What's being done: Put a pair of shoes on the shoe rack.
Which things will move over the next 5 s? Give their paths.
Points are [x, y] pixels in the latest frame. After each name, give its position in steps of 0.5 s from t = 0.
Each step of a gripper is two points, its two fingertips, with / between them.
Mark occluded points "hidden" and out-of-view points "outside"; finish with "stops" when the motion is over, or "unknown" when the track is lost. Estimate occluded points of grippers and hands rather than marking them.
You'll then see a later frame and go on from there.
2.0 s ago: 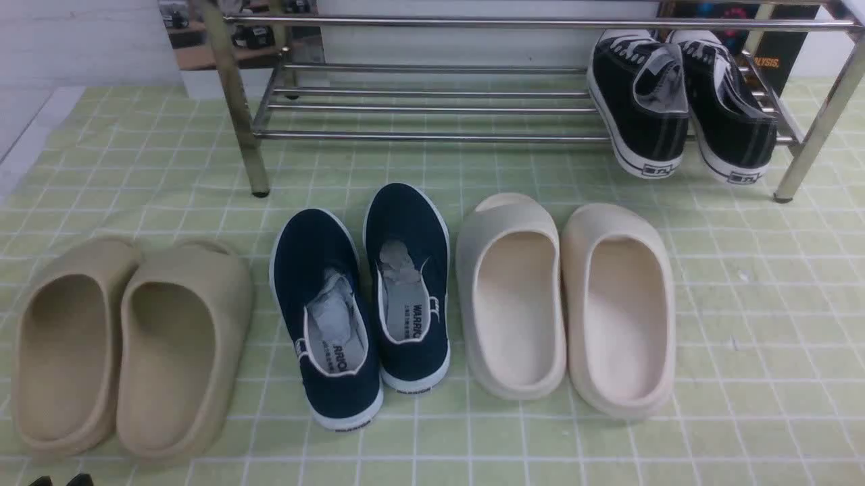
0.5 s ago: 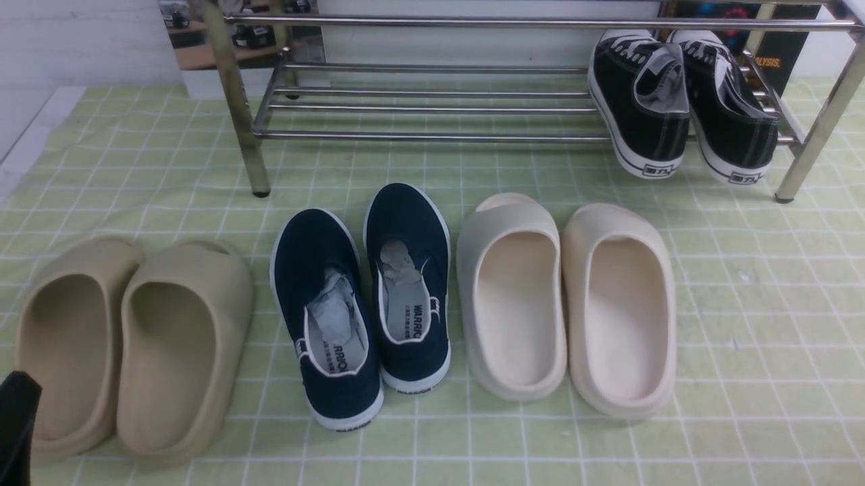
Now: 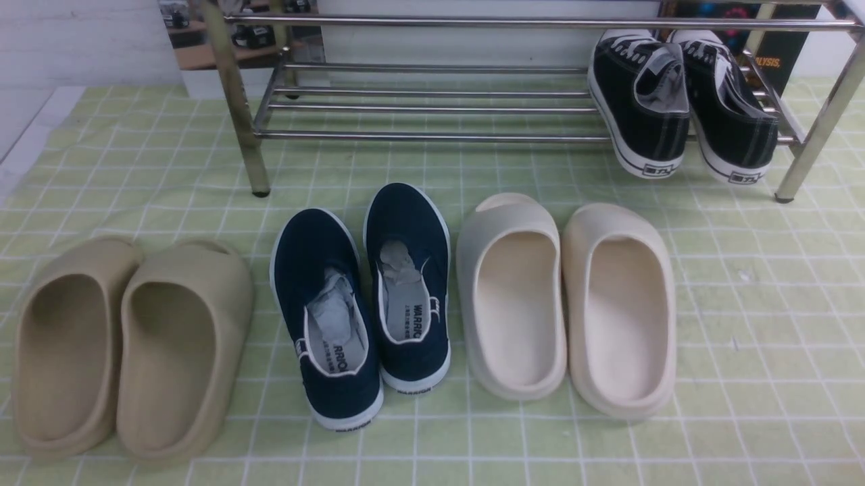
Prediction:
navy canvas shoe: [326, 320] [326, 320] [326, 320] [326, 320] [326, 320] [330, 284] [342, 193] [374, 147] [361, 116] [360, 109] [359, 103]
robot's left gripper: outside [0, 230]/[0, 230] [207, 337]/[207, 337] [305, 341]/[305, 341] [306, 331]/[343, 320] [320, 347]/[323, 347] [320, 214]/[322, 214] [364, 149]/[366, 149] [357, 127]/[359, 127] [349, 94]/[365, 91] [324, 78]/[362, 73]

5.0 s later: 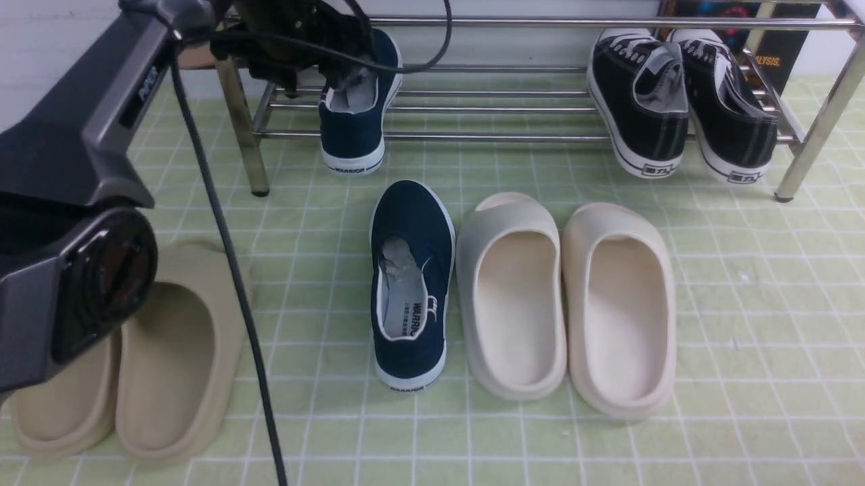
navy canvas shoe: [411, 285] [411, 285] [411, 285] [411, 285] [411, 285] [426, 213] [453, 144] [459, 117] [455, 123] [454, 119] [453, 111]
robot's left gripper: [324, 78]/[362, 73] [403, 185]/[432, 182] [370, 289]/[400, 286] [390, 303]/[421, 298] [392, 311]/[408, 310] [411, 235]/[412, 235] [449, 167]/[450, 167] [458, 131]/[459, 130] [454, 145]/[455, 144] [449, 109]/[462, 106] [432, 81]/[463, 74]

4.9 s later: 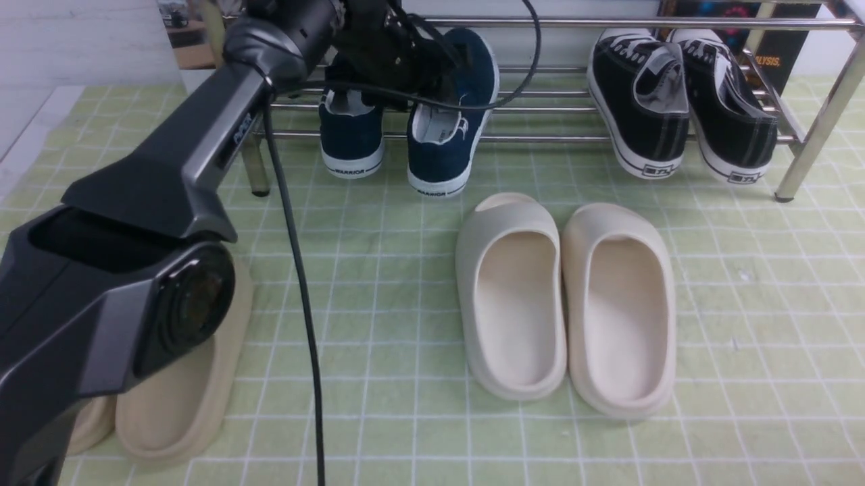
robot's left gripper: [435, 95]/[468, 88] [438, 108]/[439, 108] [472, 200]/[472, 200] [479, 176]/[479, 176] [400, 58]/[400, 58] [212, 106]/[212, 106] [196, 332]/[197, 332] [197, 432]/[197, 432] [70, 442]/[70, 442] outside outside

